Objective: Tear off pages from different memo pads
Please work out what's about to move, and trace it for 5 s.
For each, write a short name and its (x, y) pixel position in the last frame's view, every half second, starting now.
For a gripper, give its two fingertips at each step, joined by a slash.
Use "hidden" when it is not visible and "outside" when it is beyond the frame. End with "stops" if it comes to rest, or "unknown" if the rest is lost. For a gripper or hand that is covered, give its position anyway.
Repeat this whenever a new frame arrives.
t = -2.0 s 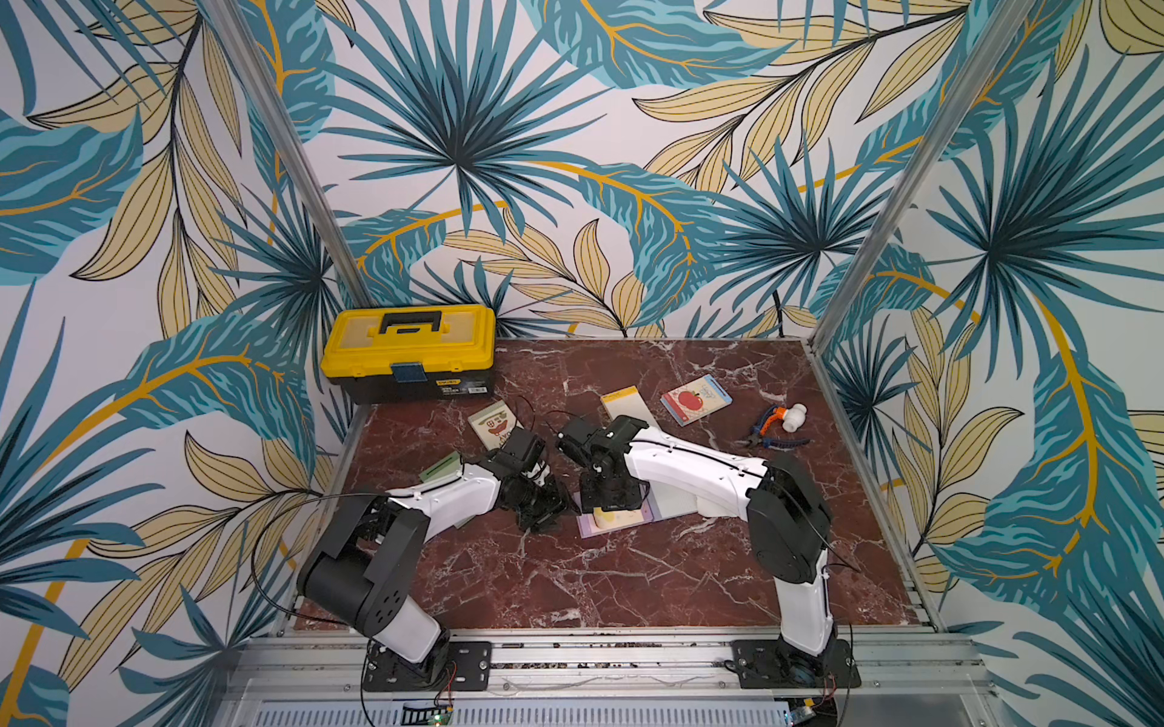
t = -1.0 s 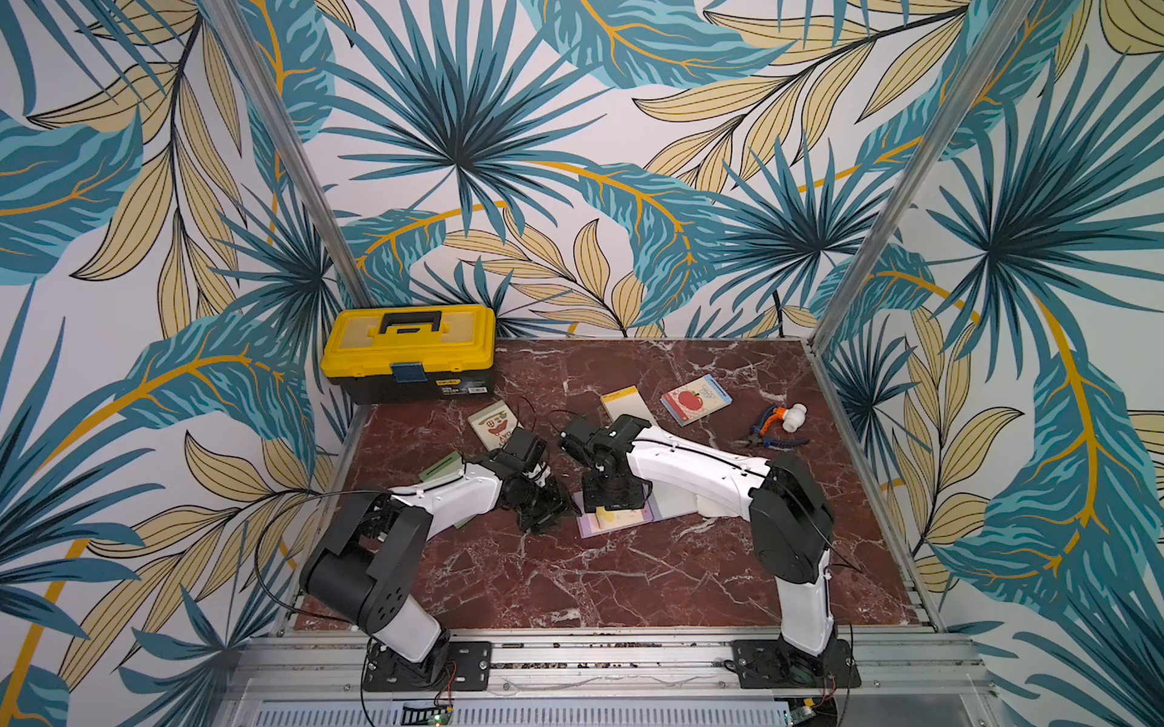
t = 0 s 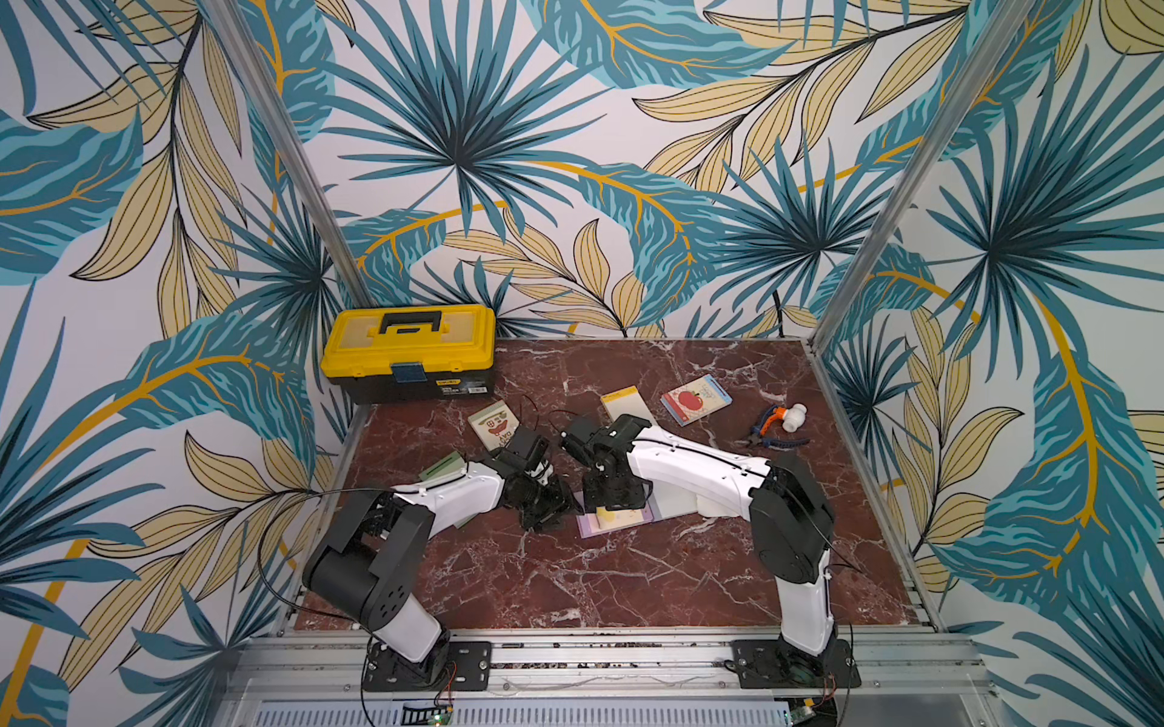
left gripper: (560, 531)/(582, 509) (560, 531)/(583, 510) (557, 533)/(580, 511) (555, 532)/(577, 512) (569, 524)/(590, 507) (575, 518)/(594, 500) (581, 512)/(599, 494) (583, 511)/(602, 493) (588, 511)/(605, 493) (593, 511)/(610, 495) (599, 512)/(617, 499)
right gripper: (589, 511)/(640, 507) (589, 511)/(641, 507) (591, 512)/(643, 506) (594, 510)/(645, 505) (597, 509)/(647, 506) (597, 509)/(643, 509) (598, 510)/(642, 510) (604, 511)/(646, 511) (611, 514)/(649, 515) (620, 518)/(651, 521) (633, 523)/(655, 528)

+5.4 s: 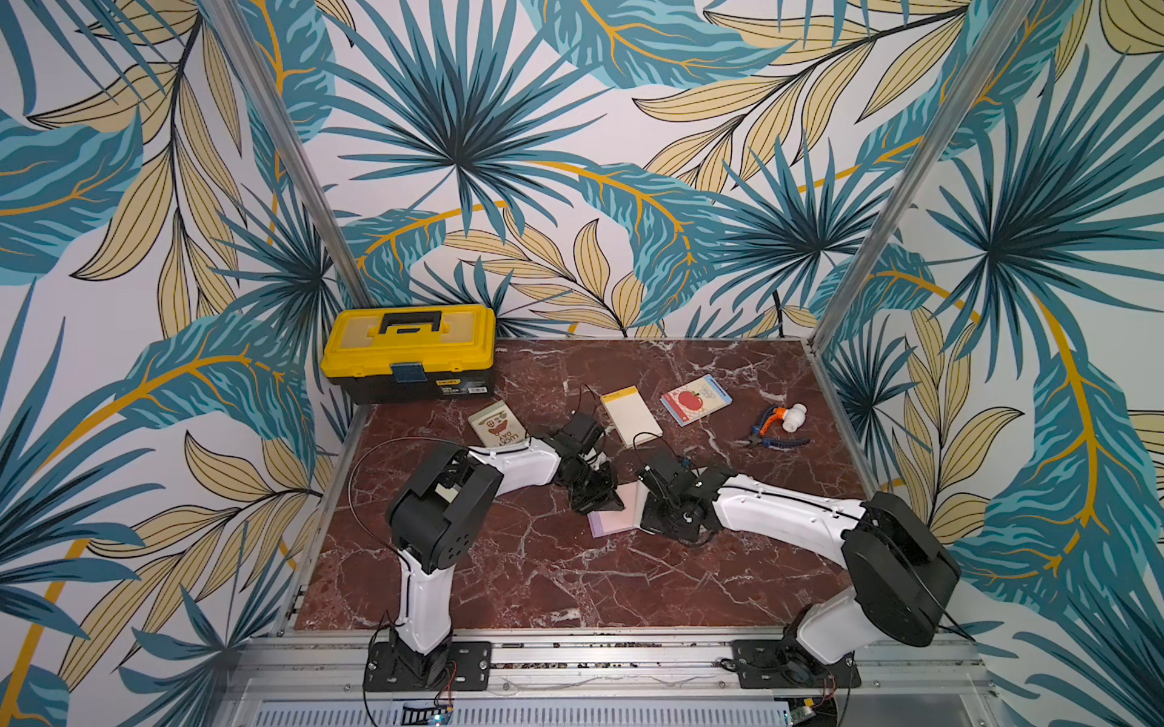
pink and purple memo pad: (628, 507) (635, 511) (632, 512) (631, 510) (641, 518) (649, 529) (651, 537) stops
pale pink memo page: (631, 505) (638, 509) (636, 509) (634, 506) (644, 513) (651, 523) (656, 521) stops
left gripper: (604, 513)/(622, 503) (613, 512)/(636, 500) (608, 503)/(634, 494) (603, 503)/(623, 500) (620, 511)/(637, 512) (631, 518)/(649, 514) (634, 522)/(655, 511) stops
right gripper: (644, 527)/(658, 534) (650, 533)/(663, 540) (650, 531)/(663, 538) (651, 527)/(664, 533) (658, 521)/(669, 527) (661, 516)/(672, 523) stops

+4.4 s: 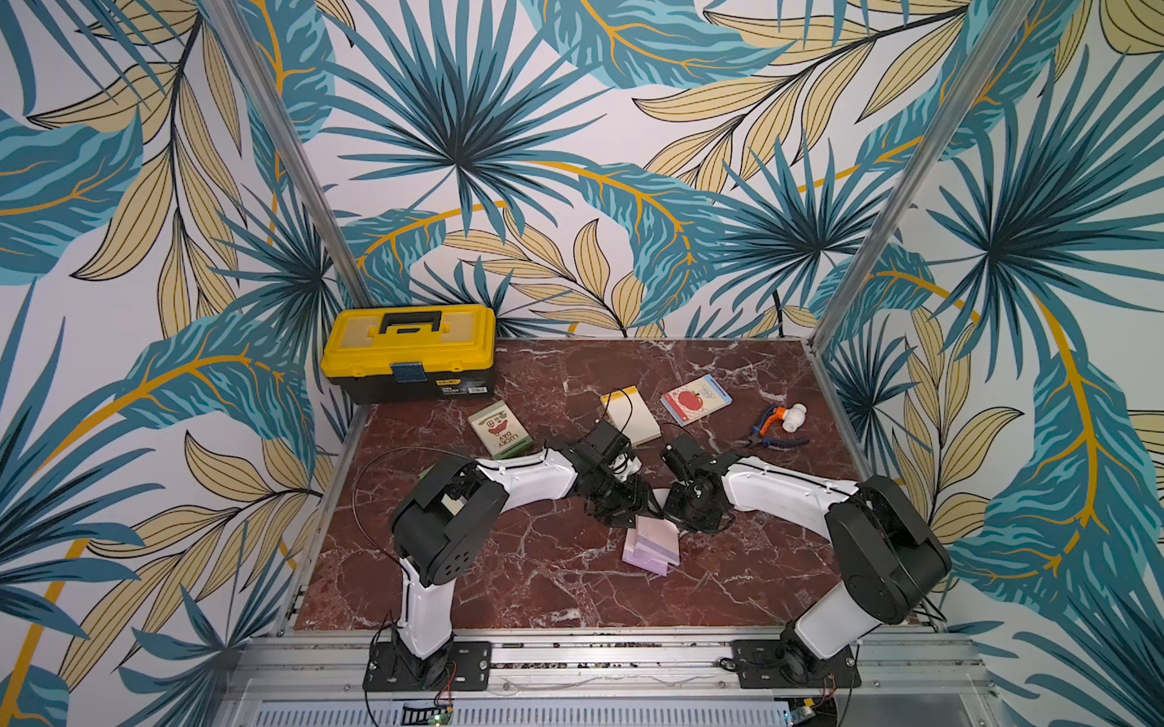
pink and purple memo pad: (653, 538) (653, 538) (651, 537) (649, 537) (646, 534) (648, 527) (649, 523) (649, 523) (645, 532) (636, 545) (626, 556)
pale pink memo page: (660, 516) (660, 516) (659, 515) (656, 514) (653, 511) (656, 508) (657, 507) (657, 507) (653, 517) (646, 532) (635, 539)
left gripper: (637, 523)/(660, 516) (638, 523)/(660, 516) (637, 524)/(659, 515) (634, 525)/(656, 512) (631, 525)/(653, 509) (658, 506)/(675, 491) (651, 497)/(668, 481) (613, 514)/(634, 493) (597, 533)/(618, 509) (598, 544)/(617, 521) (594, 547)/(612, 526)
right gripper: (666, 511)/(673, 518) (666, 511)/(673, 518) (664, 509)/(671, 516) (662, 507)/(669, 514) (658, 503)/(666, 511) (656, 501)/(663, 508) (654, 499)/(661, 506) (652, 498)/(659, 505) (648, 512)/(654, 519) (642, 531)/(647, 538) (632, 529)/(637, 537)

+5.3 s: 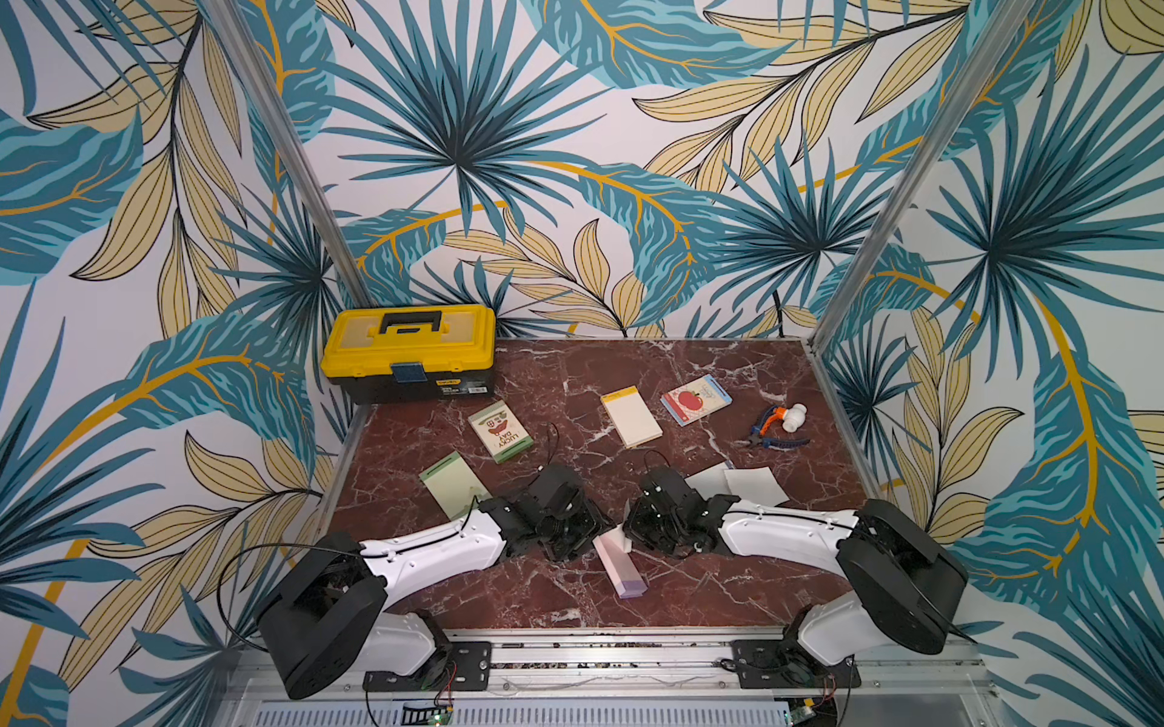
pink and purple memo pad: (620, 562) (615, 556) (621, 548) (619, 534) (587, 493) (554, 453) (535, 469) (550, 494) stops
pale pink memo page: (629, 543) (626, 538) (630, 525) (637, 509) (660, 484) (683, 459) (708, 459) stops
left gripper: (591, 549)/(609, 529) (597, 536)/(617, 509) (599, 542)/(618, 522) (594, 540)/(612, 525) (562, 503)/(579, 487) (530, 467)/(547, 449) (513, 478)/(530, 463) (521, 487)/(540, 476) (506, 458)/(526, 448) (483, 422)/(503, 412) (481, 412)/(503, 406)
right gripper: (626, 529)/(631, 536) (629, 523)/(635, 531) (632, 515)/(638, 523) (640, 505)/(646, 512) (668, 486)/(674, 493) (696, 467)/(702, 473) (738, 458)/(749, 473) (741, 458)/(760, 480) (708, 449)/(724, 467) (665, 437)/(677, 451) (653, 438)/(666, 453)

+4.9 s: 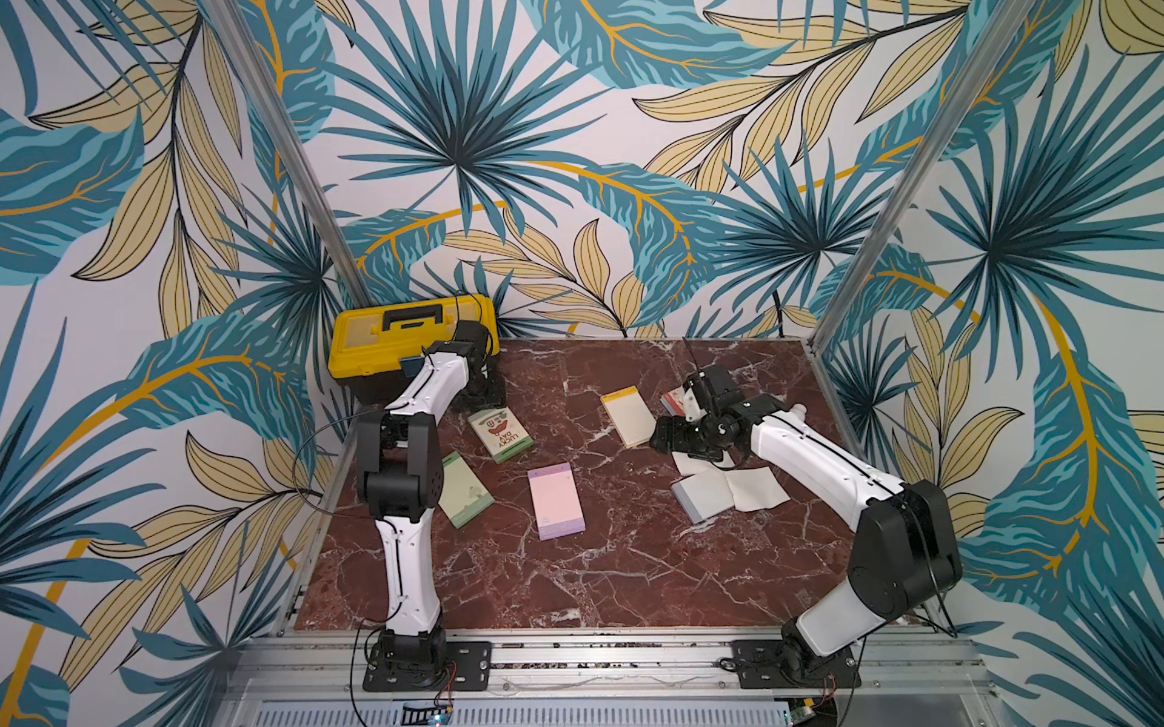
pink and purple memo pad: (557, 500) (557, 500) (566, 511) (618, 553) (618, 553) (623, 515) (627, 477) (629, 446) stops
cream and green memo pad with red picture: (500, 431) (502, 431) (515, 460) (562, 496) (562, 496) (562, 496) (562, 496) (563, 500) (571, 519) (583, 527) (586, 525)
yellow memo pad: (631, 416) (631, 416) (631, 416) (631, 416) (631, 416) (632, 408) (632, 399) (633, 388) stops
left gripper: (480, 411)/(502, 405) (485, 415)/(505, 410) (480, 445)/(507, 442) (516, 489)/(544, 480) (520, 443)/(547, 431) (526, 447)/(555, 439) (533, 450)/(563, 448) (533, 466)/(562, 466) (537, 503)/(562, 501) (549, 523)/(576, 517) (535, 527)/(559, 516)
right gripper: (653, 438)/(666, 453) (653, 440)/(666, 454) (648, 443)/(662, 458) (593, 487)/(609, 502) (597, 549)/(624, 558) (604, 519)/(631, 529) (611, 489)/(638, 501) (595, 477)/(621, 491) (572, 515)/(591, 531) (591, 506)/(609, 522) (583, 505)/(615, 516)

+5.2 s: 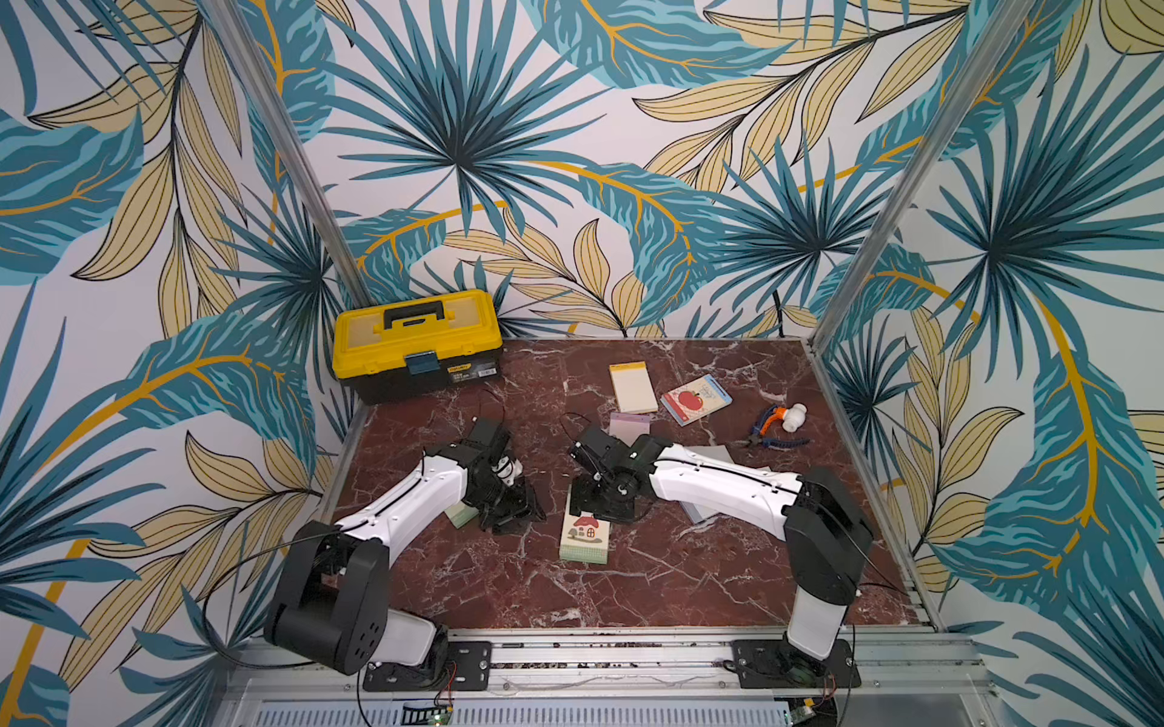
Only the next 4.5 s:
right gripper: (573, 509)/(615, 520) (549, 503)/(595, 516) (551, 511)/(598, 521) (553, 518)/(600, 525) (554, 518)/(601, 525) (558, 517)/(605, 524) (563, 517)/(610, 524) stops

